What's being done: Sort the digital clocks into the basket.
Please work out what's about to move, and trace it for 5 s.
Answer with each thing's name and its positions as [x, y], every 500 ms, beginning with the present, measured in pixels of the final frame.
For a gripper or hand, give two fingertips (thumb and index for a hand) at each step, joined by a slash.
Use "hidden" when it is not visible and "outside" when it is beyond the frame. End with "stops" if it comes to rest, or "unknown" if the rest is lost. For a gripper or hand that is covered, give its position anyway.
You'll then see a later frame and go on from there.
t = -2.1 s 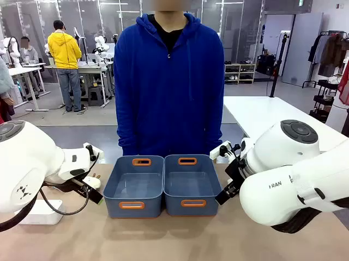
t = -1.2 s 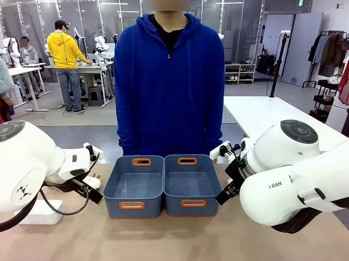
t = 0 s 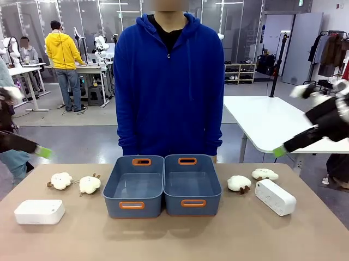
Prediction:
white cloud plush toy: [89, 184] [89, 184] [89, 184] [89, 184] [92, 180] [101, 157] [153, 156] [196, 180] [191, 186] stops
hand on the left: outside outside outside [95, 165]/[83, 173] [98, 168]/[88, 177] [108, 152]/[96, 162] [156, 151]/[145, 162] [196, 174]/[191, 183] [189, 166]/[183, 172] [179, 144]/[173, 150] outside
hand on the right: [207, 166]/[212, 171] [207, 166]/[212, 171] [207, 165]/[211, 170] [206, 164]/[211, 169] [207, 163]/[211, 168] [208, 163]/[212, 168] [212, 163]/[216, 168] [214, 161]/[218, 166] [210, 157]/[213, 161] [207, 154]/[210, 158] [210, 154]/[213, 159]
robot's left gripper: [44, 153]/[30, 148] outside stops
robot's right gripper: [295, 146]/[281, 152] [342, 141]/[328, 144] [341, 140]/[327, 144] [341, 140]/[327, 144] [341, 140]/[327, 144] [341, 140]/[327, 144] [341, 140]/[327, 144] [341, 140]/[327, 144] [341, 140]/[327, 144] [325, 154]/[308, 161] [298, 177]/[279, 184]

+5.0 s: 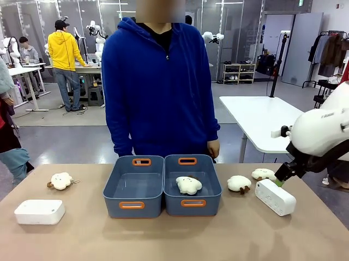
white digital clock: [275, 197] [275, 197] [275, 197] [276, 196] [287, 192] [317, 187] [329, 190] [321, 188] [297, 178] [252, 173] [182, 175]
white cloud plush toy: [239, 184] [239, 184] [239, 184] [239, 184] [236, 178] [220, 158] [186, 177] [186, 174] [184, 171] stops
hand on the left: outside outside [156, 157]/[152, 161] [155, 155]/[150, 156] [147, 156]/[143, 159] [141, 160]/[137, 164] [135, 161]/[132, 166] [134, 163]/[130, 167] outside outside outside
hand on the right: [210, 154]/[213, 159] [215, 158]/[219, 161] [220, 160]/[223, 163] [221, 158]/[223, 165] [228, 171]/[235, 182] [212, 154]/[223, 160] [180, 176]/[191, 183] [179, 157]/[184, 167] [194, 148]/[198, 154] [206, 149]/[209, 152] [212, 161]/[216, 166]
robot's right gripper: [298, 177]/[279, 184] [292, 188]/[273, 195] [288, 197]/[271, 202] [282, 202]/[275, 204] [290, 196]/[281, 199] [327, 192]/[321, 195] [337, 196]/[332, 200] [333, 195]/[328, 199] [319, 186]/[315, 192] [257, 171]/[253, 182] [181, 174]/[179, 187]

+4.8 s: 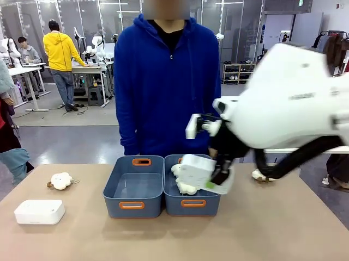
white digital clock: [206, 174] [146, 176] [137, 176] [137, 184] [137, 192] stops
white cloud plush toy: [61, 181] [61, 181] [61, 181] [61, 181] [61, 181] [62, 182] [68, 177] [75, 170] [96, 167] [139, 172] [182, 178]
hand on the left: outside [146, 159]/[142, 163] outside [86, 153]/[80, 156] [74, 164]/[56, 167] [73, 180]/[55, 185] [76, 175]/[63, 183] [81, 169]/[69, 175] [101, 168]/[90, 173] [144, 171]/[136, 178] [186, 174]/[181, 184]
hand on the right: [210, 157]/[214, 161] [214, 168]/[218, 172] [214, 167]/[219, 172] outside outside outside outside outside [201, 162]/[205, 166] [208, 161]/[212, 165] [216, 160]/[218, 163]
robot's right gripper: [211, 174]/[208, 186] [153, 173]/[151, 185] [141, 168]/[138, 178] [144, 176]/[140, 190] [144, 173]/[139, 190] [144, 175]/[139, 192] [144, 174]/[139, 192] [144, 174]/[139, 192] [160, 160]/[152, 173] [213, 152]/[202, 155] [261, 162]/[249, 166]

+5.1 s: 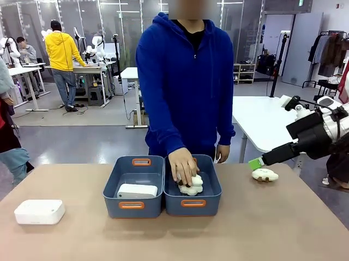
white cloud plush toy: [265, 175] [265, 175] [265, 175] [265, 175] [265, 175] [265, 175] [248, 172] [205, 163] [185, 164] [179, 172] [173, 181]
hand on the left: [195, 175]/[190, 185] [174, 153]/[167, 160] outside outside outside [157, 157]/[153, 160] [158, 155]/[153, 157] [155, 155]/[151, 158] outside outside outside
hand on the right: [217, 159]/[219, 163] [209, 157]/[212, 161] [208, 155]/[211, 161] [214, 158]/[218, 162] [233, 159]/[240, 163] [252, 166]/[264, 171] [236, 174]/[248, 179] [195, 165]/[207, 171] [187, 159]/[197, 165] [201, 155]/[208, 159] [215, 151]/[219, 153]
robot's left gripper: outside outside outside outside [14, 184]/[18, 163] [15, 186]/[22, 164] [22, 208]/[39, 186] [27, 212]/[41, 192] [32, 213]/[44, 193] [37, 224]/[49, 205] [41, 223]/[49, 210]

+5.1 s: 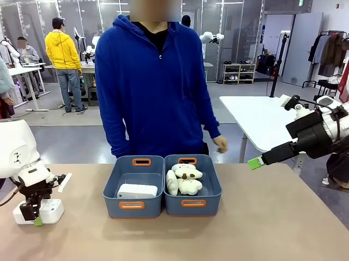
white digital clock: [39, 212] [39, 183] [50, 155] [102, 140] [128, 151] [132, 166] [136, 175] [136, 180] stops
hand on the left: outside outside outside [151, 157]/[147, 162] [152, 156]/[148, 161] [148, 159]/[144, 163] outside outside outside outside [141, 160]/[136, 165]
hand on the right: [218, 150]/[221, 152] [213, 154]/[216, 158] [210, 158]/[214, 163] [216, 163]/[220, 168] [218, 162]/[222, 167] [208, 160]/[212, 165] [202, 160]/[207, 166] stops
robot's left gripper: [41, 222]/[48, 212] [33, 204]/[40, 189] [55, 165]/[60, 150] [111, 148]/[112, 134] [135, 162]/[136, 149] [137, 175]/[138, 162] [140, 183]/[141, 168] [140, 180]/[140, 165] [139, 181]/[139, 165] [139, 182]/[140, 166] [122, 161]/[123, 151]

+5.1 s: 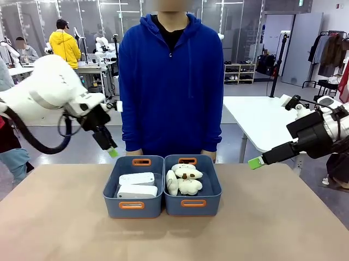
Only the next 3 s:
robot's left gripper: [116, 156]/[117, 147] [77, 153]/[72, 150] [36, 161]/[24, 158] [39, 162]/[28, 158] stops

